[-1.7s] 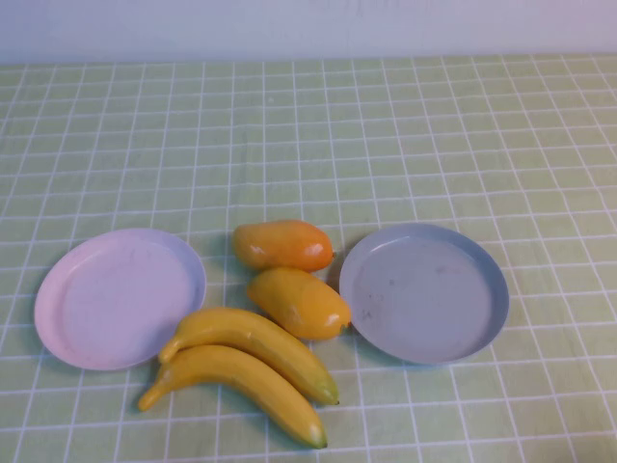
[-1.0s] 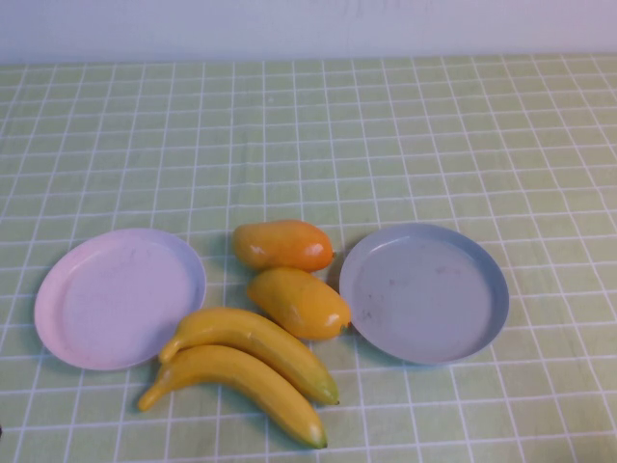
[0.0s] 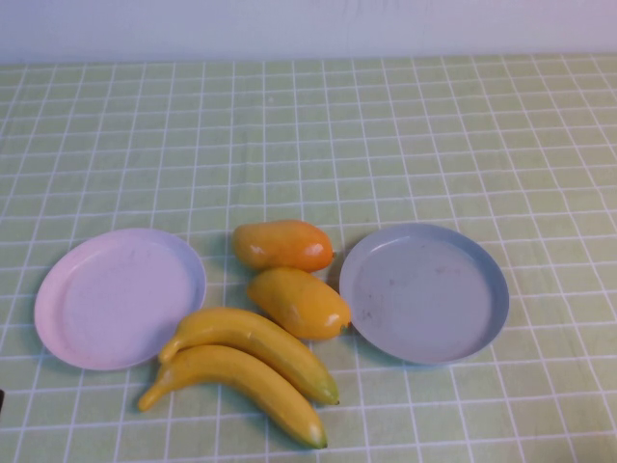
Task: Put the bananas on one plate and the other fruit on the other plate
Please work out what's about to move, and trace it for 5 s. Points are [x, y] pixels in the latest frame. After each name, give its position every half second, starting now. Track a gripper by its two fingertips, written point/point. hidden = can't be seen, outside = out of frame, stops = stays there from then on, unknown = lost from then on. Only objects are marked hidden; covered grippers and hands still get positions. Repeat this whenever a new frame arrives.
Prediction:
orange-red mango: [282, 246] [282, 246] [282, 246] [282, 246] [282, 246] [282, 246] [284, 242] [245, 236] [178, 230] [112, 223] [96, 243]
robot's left gripper: outside [12, 335]/[12, 335] [126, 235]/[126, 235] [240, 176]/[240, 176] [303, 207]/[303, 207] [275, 189]/[279, 226] [278, 212]/[278, 260] [278, 222]/[278, 261] [236, 119]/[252, 167] [93, 184]/[136, 223] [79, 248]/[128, 263]

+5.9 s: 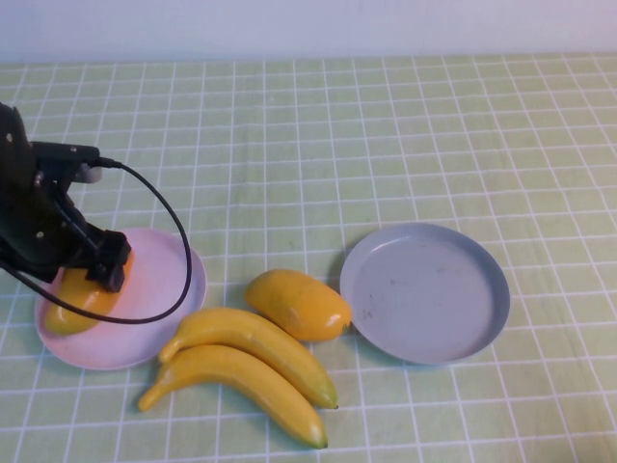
yellow mango: [298, 305] [298, 305] [298, 305] [298, 305] [297, 305] [302, 278] [263, 238] [173, 258] [140, 288] [136, 281] [146, 273]
robot's left gripper: [59, 276]/[115, 284] [101, 208]/[143, 225] [264, 257]/[265, 295] [305, 252]/[298, 312] [311, 274]/[298, 333] [311, 279]/[299, 327] [271, 177]/[305, 213] [167, 236]/[214, 261] [113, 266]/[162, 284] [123, 273]/[176, 286] [125, 257]/[182, 268]

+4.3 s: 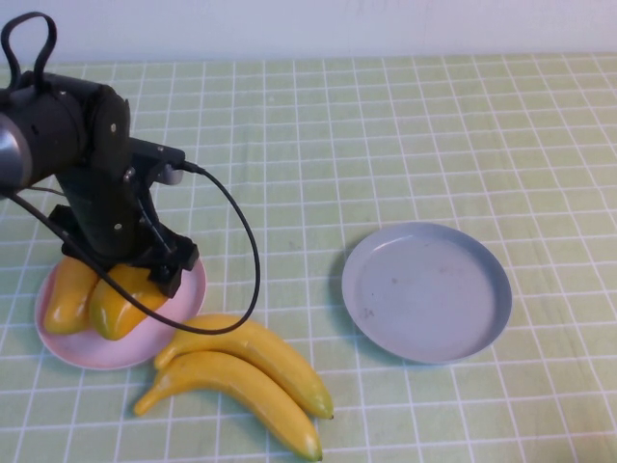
yellow mango: [132, 292] [141, 264] [154, 287] [160, 301] stops
robot's left gripper: [118, 272]/[167, 288] [121, 246]/[176, 258] [113, 256]/[172, 272] [126, 224]/[127, 224] [73, 251]/[74, 251] [49, 333]/[50, 333] [19, 278]/[19, 278] outside outside stops

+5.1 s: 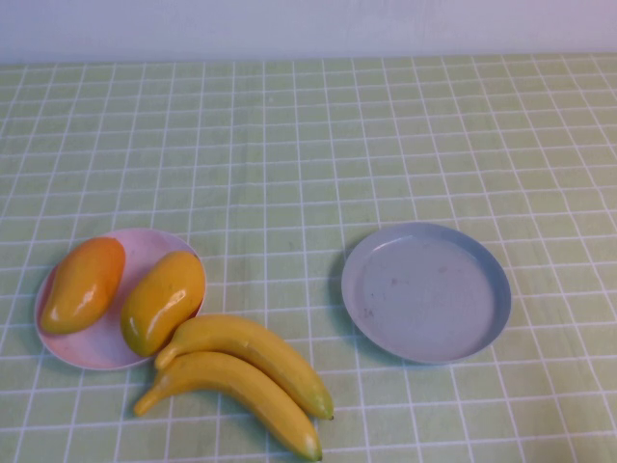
yellow banana: [251, 352] [251, 352] [251, 352] [251, 352] [251, 352] [251, 352] [257, 345] [319, 302] [415, 237] [454, 255] [457, 269]
robot's right gripper: outside outside outside [527, 333]/[527, 333] [332, 343]/[339, 332] [250, 347]/[274, 316] [253, 345]/[273, 314] [257, 345]/[274, 320] [383, 231]/[412, 218] [454, 264]/[484, 259] [448, 279]/[495, 271]

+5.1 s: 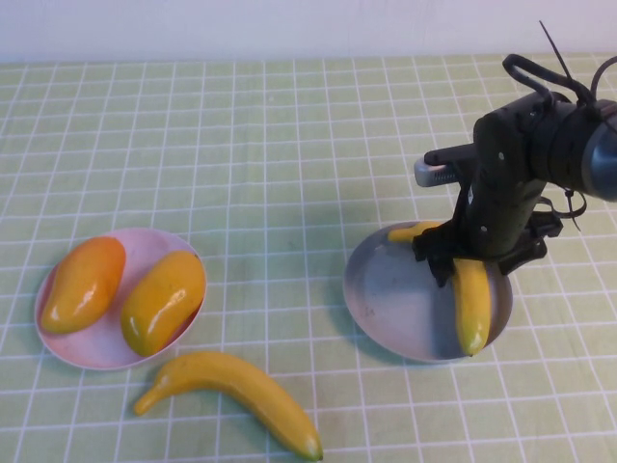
yellow banana: [236, 391] [236, 391] [236, 391] [236, 394] [250, 340] [368, 274] [435, 265] [426, 281] stops
robot's right gripper: [445, 278]/[500, 268] [340, 286]/[369, 261] [239, 394]/[255, 355] [237, 408]/[250, 369] [235, 398]/[250, 371] [406, 241]/[437, 235] [431, 280]/[461, 277] [424, 279]/[471, 275] [496, 263]/[502, 262] [568, 359]/[568, 359] [560, 408]/[560, 408]

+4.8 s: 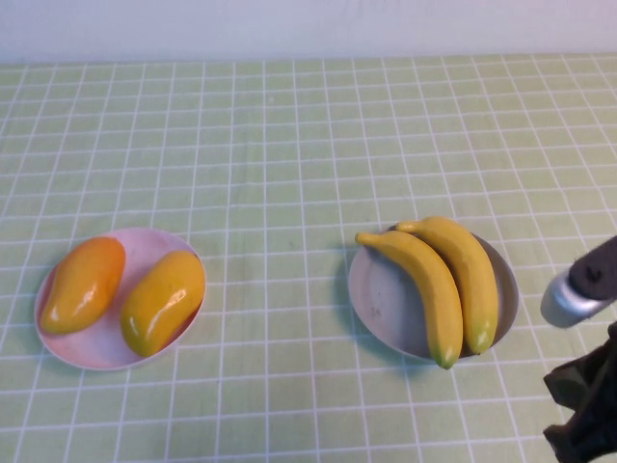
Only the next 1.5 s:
robot's right gripper: [563, 383]/[563, 383] outside outside outside

